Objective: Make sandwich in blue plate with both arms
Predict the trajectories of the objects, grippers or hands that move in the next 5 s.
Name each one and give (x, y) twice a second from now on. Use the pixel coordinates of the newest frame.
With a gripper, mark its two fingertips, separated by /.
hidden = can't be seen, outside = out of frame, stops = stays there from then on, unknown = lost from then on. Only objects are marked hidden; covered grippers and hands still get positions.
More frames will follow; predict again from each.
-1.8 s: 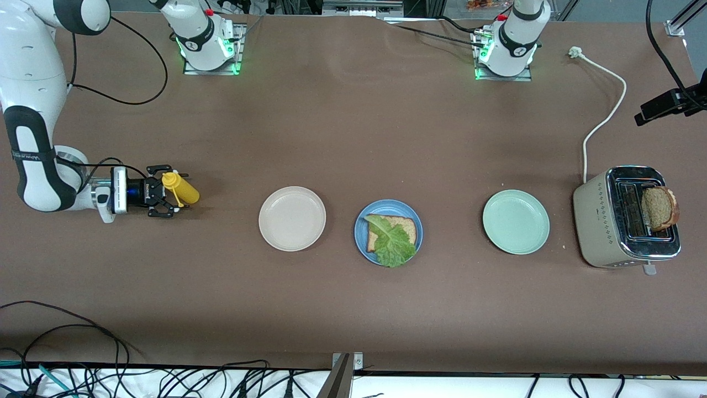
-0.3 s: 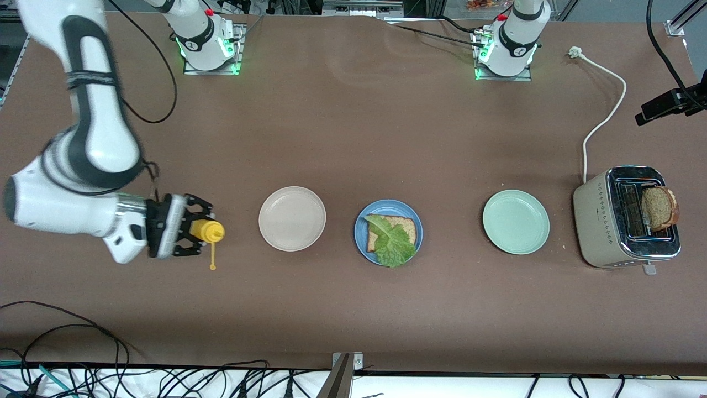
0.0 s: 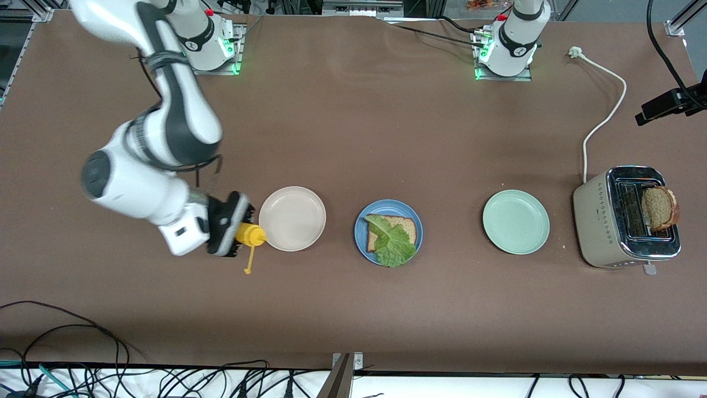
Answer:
yellow mustard bottle: (245, 233) (306, 220) (333, 212) (333, 215) (333, 218) (333, 220) (333, 219) (333, 218) (301, 211) (258, 204) (207, 207)
robot's left gripper: (639, 120)/(683, 111) (639, 120)/(684, 111) (640, 120)/(684, 111) (640, 120)/(684, 111) (641, 120)/(685, 111) (655, 120)/(698, 109) (669, 131)/outside (674, 132)/outside (679, 131)/outside (666, 145)/(705, 140) (671, 159)/outside
robot's right gripper: (250, 241)/(254, 230) (309, 230)/(315, 221) (336, 224)/(341, 217) (336, 230)/(337, 224) (337, 230)/(337, 228) (336, 230)/(335, 228) (336, 231)/(335, 229) (334, 232)/(333, 230) (322, 220)/(324, 217) (265, 216)/(268, 212) (218, 212)/(220, 208)

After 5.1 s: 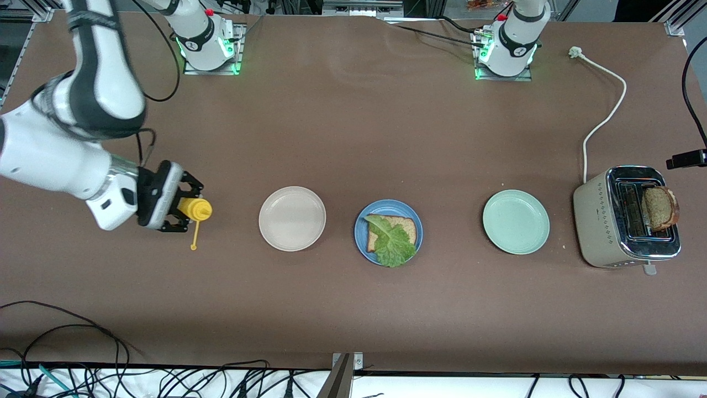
yellow mustard bottle: (192, 208) (172, 206) (184, 206) (189, 204) stops
toasted bread slice: (659, 209) (659, 209) (659, 209) (659, 209) (660, 209) (662, 210) (666, 201) (673, 179) (665, 171) (649, 176) (607, 180)
robot's left gripper: (670, 164)/outside (672, 182)/outside (669, 193)/outside (661, 202)/(697, 203) (664, 207)/(676, 208) (667, 208)/(672, 208) (680, 202)/(683, 202) (691, 170)/(695, 170) (682, 164)/(686, 164) (667, 168)/(672, 168) (619, 175)/(622, 175)
robot's right gripper: (205, 214)/(207, 210) (187, 211)/(187, 206) (198, 207)/(198, 203) (203, 203)/(203, 200) (203, 200)/(203, 197) (203, 204)/(202, 192) (196, 213)/(194, 184) (179, 214)/(179, 184) (134, 222)/(136, 191) (89, 223)/(98, 189) (89, 205)/(118, 176)

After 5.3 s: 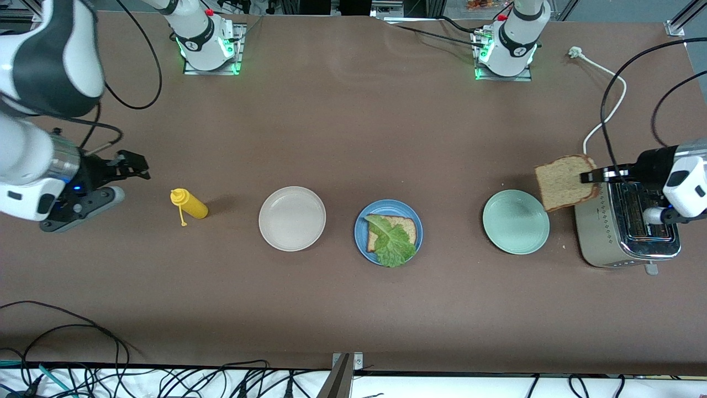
toasted bread slice: (567, 182) (507, 202) (456, 215) (413, 225) (394, 231) stops
robot's left gripper: (583, 177)/(586, 177) (524, 198)/(526, 197) (469, 213)/(471, 212) (422, 219)/(424, 218) (408, 230)/(409, 229) (402, 231)/(404, 231) (401, 232)/(403, 231) (410, 241)/(420, 237) (417, 246)/(433, 238) (453, 239)/(476, 240) (514, 231)/(542, 233)
robot's right gripper: (107, 195)/(145, 176) (124, 186)/(166, 175) (93, 161)/(137, 153) (51, 149)/(98, 146) (57, 147)/(105, 144) (57, 146)/(104, 144) (55, 142)/(103, 139) (68, 136)/(116, 132) (74, 135)/(120, 131) (76, 138)/(122, 133) (72, 133)/(118, 130)

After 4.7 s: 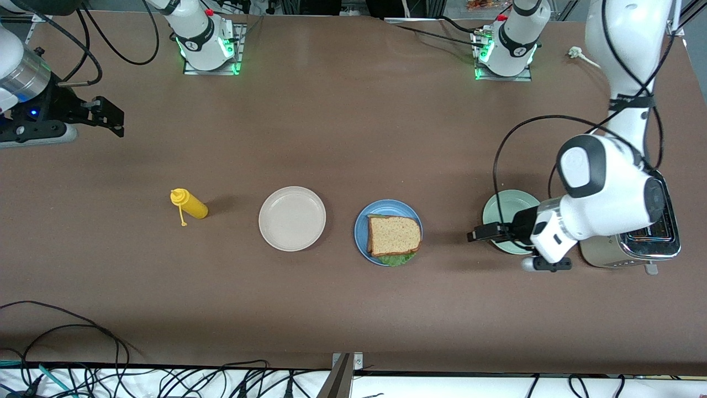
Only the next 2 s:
robot's left gripper: (468, 237)/(493, 238) (534, 211)/(566, 215) (579, 162)/(618, 168) (614, 122)/(662, 125) (626, 120)/(674, 116)
robot's right gripper: (73, 138)/(119, 134) (80, 132)/(123, 128) (92, 139)/(133, 134) stops

